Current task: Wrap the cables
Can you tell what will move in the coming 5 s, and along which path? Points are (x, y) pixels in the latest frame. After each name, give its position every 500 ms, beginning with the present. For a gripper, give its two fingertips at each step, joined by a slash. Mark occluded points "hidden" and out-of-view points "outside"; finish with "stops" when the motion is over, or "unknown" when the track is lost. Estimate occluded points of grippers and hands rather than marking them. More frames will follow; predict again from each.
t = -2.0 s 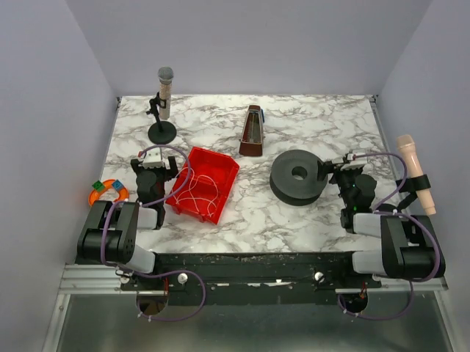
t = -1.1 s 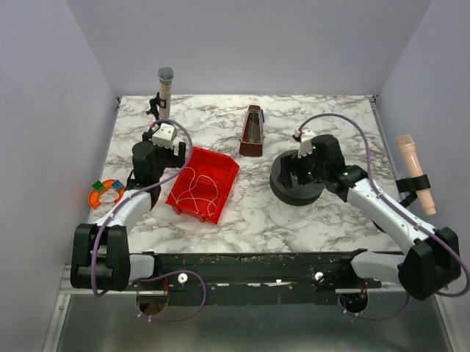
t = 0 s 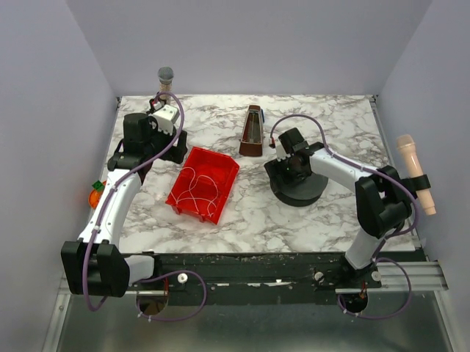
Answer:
dark grey spool: (298, 177) (289, 176) (276, 173) (277, 174) (280, 172) (277, 173) (271, 178) (276, 157) (284, 143) (284, 142) (280, 142)
thin white cable: (198, 191) (198, 191) (198, 191) (201, 189) (209, 154) (209, 147) (229, 170) (230, 173) stops
robot's left gripper: (164, 141)/(187, 149) (177, 144)/(194, 154) (205, 168)/(211, 187) (208, 175)/(208, 175) (202, 85)/(202, 85) (226, 85)/(226, 85) (248, 101)/(248, 101) (254, 130)/(254, 130) (258, 163)/(258, 163) (259, 164)/(267, 177) (247, 134)/(263, 155)
robot's right gripper: (275, 190)/(293, 181) (267, 187)/(282, 179) (261, 186)/(271, 175) (264, 188)/(274, 176) (266, 187)/(276, 175) (266, 179)/(276, 167) (262, 190)/(266, 179) (262, 158)/(273, 156) (270, 144)/(281, 142) stops

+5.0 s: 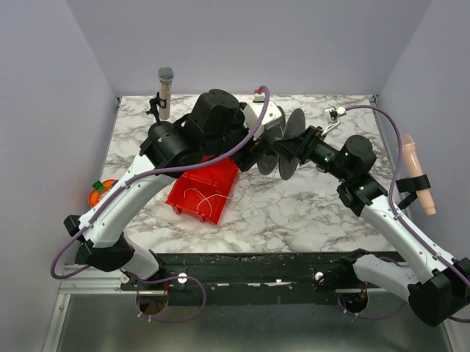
dark grey spool: (280, 142) (276, 146) (271, 142) (268, 133) (254, 131) (249, 126) (246, 125) (244, 127) (242, 139) (240, 145) (236, 121)
thin white cable: (234, 175) (232, 170) (232, 168) (230, 167) (224, 178) (222, 181) (222, 180) (222, 181) (224, 184) (227, 185) (230, 177)
robot's left gripper: (249, 137)/(264, 158) (243, 130)/(261, 143) (259, 136)/(259, 136) (253, 128)/(253, 128) (238, 126)/(238, 126) (232, 118)/(232, 118) (231, 118)/(231, 118) (229, 118)/(229, 118) (225, 139)/(225, 139) (224, 141)/(224, 141) (218, 114)/(218, 114)
robot's right gripper: (269, 142)/(278, 141) (265, 148)/(274, 145) (261, 150)/(271, 146) (258, 144)/(270, 136) (265, 158)/(276, 136) (251, 209)/(260, 193) (245, 217)/(252, 206) (248, 207)/(248, 207) (265, 187)/(265, 187) (270, 187)/(270, 187) (267, 196)/(267, 196)

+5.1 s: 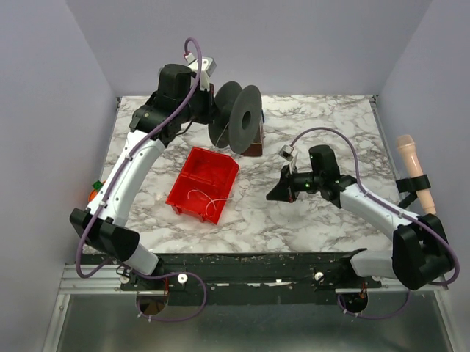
dark grey spool: (235, 117) (228, 114) (228, 156) (236, 160) (240, 144) (241, 123) (239, 101) (244, 106) (242, 109) (241, 111) (241, 116)
thin white cable: (231, 176) (237, 171) (241, 168) (235, 167) (239, 155) (237, 149) (234, 151) (227, 152) (225, 152) stops
robot's left gripper: (219, 112)/(219, 112) (213, 110)/(213, 110) (213, 146)/(213, 146) (227, 157)/(227, 157) (230, 131)/(230, 131) (233, 115)/(233, 115) (226, 98)/(226, 98) (227, 101)/(227, 101) (226, 104)/(226, 104) (225, 106)/(225, 106) (224, 112)/(224, 112)
robot's right gripper: (267, 197)/(267, 197) (280, 184)/(280, 184) (284, 156)/(284, 156) (275, 149)/(275, 149) (266, 147)/(266, 147) (246, 143)/(246, 143) (233, 159)/(234, 158) (236, 169)/(241, 164) (243, 187)/(251, 176) (249, 188)/(258, 176) (265, 171)/(277, 156)

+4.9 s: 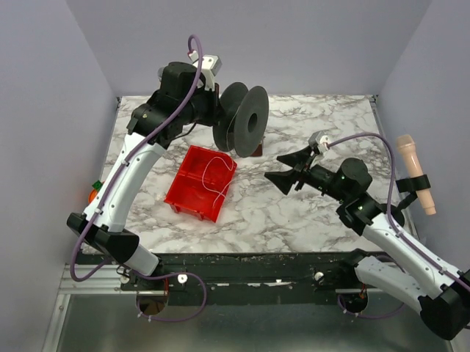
dark grey spool: (241, 119) (240, 102) (238, 101) (238, 103) (238, 103) (239, 120) (236, 127) (236, 133) (234, 159) (236, 179) (244, 186)
thin white cable: (224, 157) (226, 147) (226, 147) (225, 149) (225, 148) (236, 151) (252, 147) (273, 142) (279, 141) (297, 136) (307, 129)
robot's left gripper: (224, 113)/(224, 113) (219, 93)/(219, 93) (218, 98)/(218, 98) (218, 98)/(218, 98) (218, 98)/(218, 98) (222, 114)/(222, 114) (219, 125)/(219, 125) (219, 125)/(219, 125) (221, 149)/(221, 149) (228, 169)/(228, 169) (234, 172)/(234, 172)
robot's right gripper: (266, 172)/(278, 157) (248, 182)/(259, 171) (239, 179)/(252, 172) (234, 180)/(245, 173) (240, 180)/(240, 180) (262, 175)/(262, 175) (289, 158)/(289, 158) (329, 140)/(329, 140) (342, 111)/(342, 111) (350, 91)/(350, 91) (354, 78)/(354, 78)

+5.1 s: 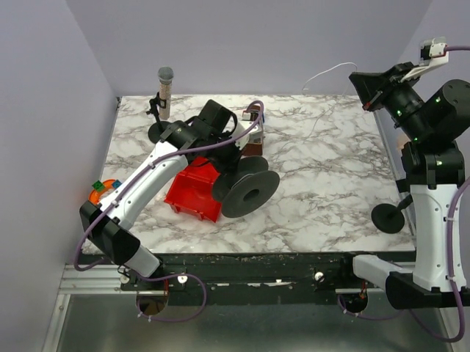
dark grey spool: (245, 186) (261, 173) (253, 128) (240, 93) (239, 98) (242, 120) (245, 149) (252, 167) (254, 165) (254, 161) (248, 145)
thin white cable: (308, 128) (270, 120) (243, 122) (235, 125) (245, 122) (249, 130) (253, 142) (256, 153) (248, 155) (241, 155) (239, 145)
robot's left gripper: (236, 172)/(236, 172) (249, 160)/(249, 160) (240, 121)/(240, 121) (223, 89)/(223, 89) (221, 93)/(221, 93) (224, 114)/(224, 114) (227, 137)/(227, 137) (239, 155)/(239, 155) (241, 151)/(241, 151) (243, 150)/(243, 150) (236, 136)/(236, 136)
robot's right gripper: (352, 74)/(352, 74) (291, 70)/(291, 70) (249, 105)/(249, 105) (239, 147)/(239, 147) (260, 152)/(260, 152) (281, 144)/(281, 144) (287, 123)/(287, 123) (283, 121)/(283, 121) (258, 141)/(258, 141) (239, 147)/(239, 147) (234, 157)/(238, 148)

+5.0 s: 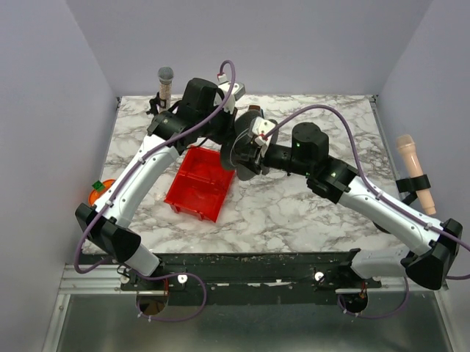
dark grey spool: (248, 145) (240, 132) (241, 108) (245, 102) (248, 98) (249, 96) (252, 102) (255, 125) (257, 150) (260, 174) (268, 156)
thin white cable: (239, 145) (233, 133) (232, 109) (236, 104) (239, 99) (241, 98) (244, 103) (248, 126) (252, 150) (256, 174) (264, 160)
robot's left gripper: (235, 136)/(235, 136) (227, 127)/(227, 127) (223, 104)/(223, 104) (223, 96)/(223, 96) (226, 92)/(226, 92) (227, 91)/(227, 91) (229, 94)/(229, 94) (235, 115)/(235, 115) (238, 138)/(238, 138) (244, 160)/(244, 160) (255, 166)/(255, 166)
robot's right gripper: (234, 157)/(238, 148) (247, 164)/(256, 152) (256, 173)/(267, 162) (243, 162)/(253, 149) (233, 147)/(242, 136) (230, 138)/(236, 130) (244, 138)/(244, 138) (270, 145)/(270, 145) (283, 159)/(283, 159) (291, 171)/(298, 167) (307, 172)/(318, 171)

